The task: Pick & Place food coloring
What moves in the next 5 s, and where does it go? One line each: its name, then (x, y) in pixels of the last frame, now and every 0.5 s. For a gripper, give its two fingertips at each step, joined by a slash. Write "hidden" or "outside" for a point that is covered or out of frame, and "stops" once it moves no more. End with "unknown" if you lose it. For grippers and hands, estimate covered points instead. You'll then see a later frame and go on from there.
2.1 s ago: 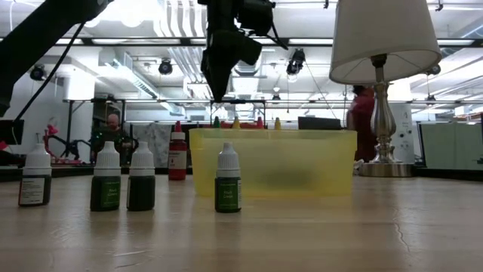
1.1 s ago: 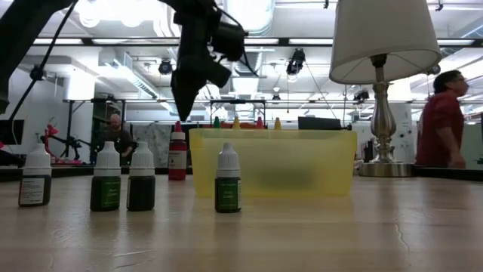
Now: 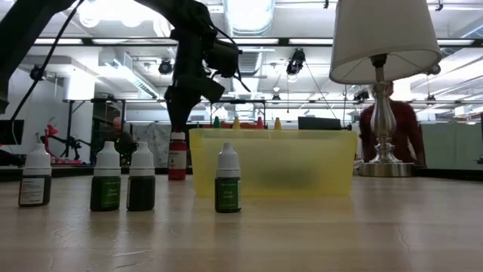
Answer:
red food coloring bottle: (177, 154) (177, 154) (175, 154) (177, 154) (179, 154) (183, 154) (183, 154) (183, 154) (183, 154) (183, 154) (182, 138)
robot's left gripper: (180, 133)/(183, 133) (181, 137)/(184, 137) (173, 144)/(176, 143) (172, 145)/(173, 145) (172, 145)/(174, 144) (183, 135)/(186, 134) (190, 136)/(194, 135) (183, 142)/(186, 142) (184, 146)/(188, 146) (185, 146)/(188, 145) (182, 135)/(184, 134)

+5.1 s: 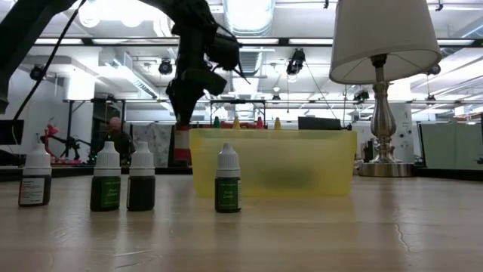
red food coloring bottle: (182, 134) (196, 99) (204, 80) (211, 69) (223, 66) (232, 68) (233, 83) (226, 107) (218, 133) (215, 146) (214, 149)
robot's left gripper: (184, 128)/(187, 127) (199, 93)/(202, 90) (202, 76)/(204, 71) (210, 62)/(212, 54) (215, 61)/(218, 53) (232, 59)/(235, 51) (230, 80)/(233, 75) (226, 98)/(228, 95) (219, 119)/(220, 118) (216, 137)/(216, 137) (216, 143)/(217, 142)

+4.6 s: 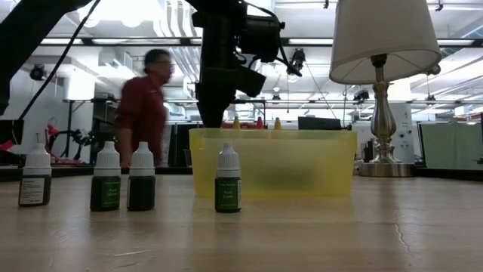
robot's left gripper: (215, 140)/(216, 140) (216, 142)/(217, 142) (219, 141)/(220, 140) (226, 126)/(227, 123) (241, 80)/(245, 74) (251, 60)/(256, 53) (248, 61)/(252, 55) stops

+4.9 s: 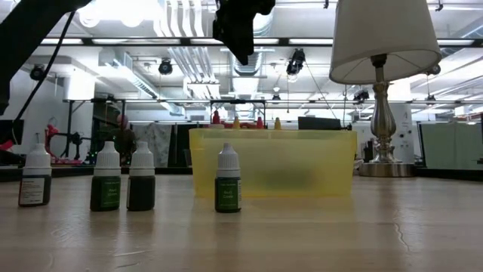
robot's left gripper: (247, 61)/(251, 55) (249, 61)/(254, 54) (254, 59)/(259, 52) (254, 59)/(260, 52) (257, 58)/(263, 50) (261, 56)/(267, 49) stops
robot's right gripper: outside outside outside outside outside outside/(407, 10) (413, 9)/(395, 25) (410, 13)/(392, 29) (413, 34)/(395, 49) (414, 44)/(395, 57) (412, 47)/(394, 58)

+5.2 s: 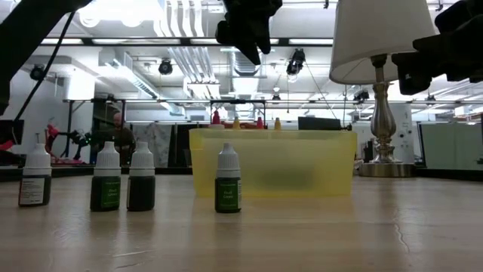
robot's left gripper: (260, 60)/(268, 52) (260, 60)/(269, 52) (260, 60)/(269, 52) (260, 60)/(269, 52) (261, 60)/(269, 52) (262, 60)/(269, 52) (260, 58)/(264, 49) (233, 50)/(234, 40) (224, 11)/outside outside outside
robot's right gripper: (413, 47)/(394, 58) (401, 56)/(389, 63) (391, 63)/(391, 63) (384, 70)/(384, 70) (389, 75)/(389, 75) stops

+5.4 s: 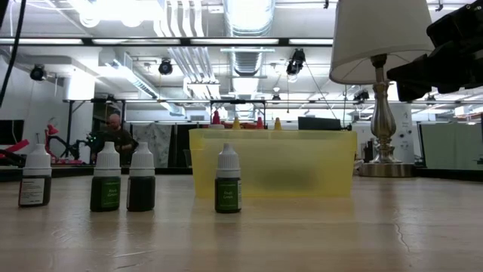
robot's left gripper: outside outside (126, 11)/outside (115, 62)/(88, 44) (100, 106)/(70, 90) (72, 124)/(28, 108) (56, 159)/(7, 150) (48, 178)/outside (49, 184)/(2, 180) (58, 180)/(17, 177) (47, 181)/(21, 178)

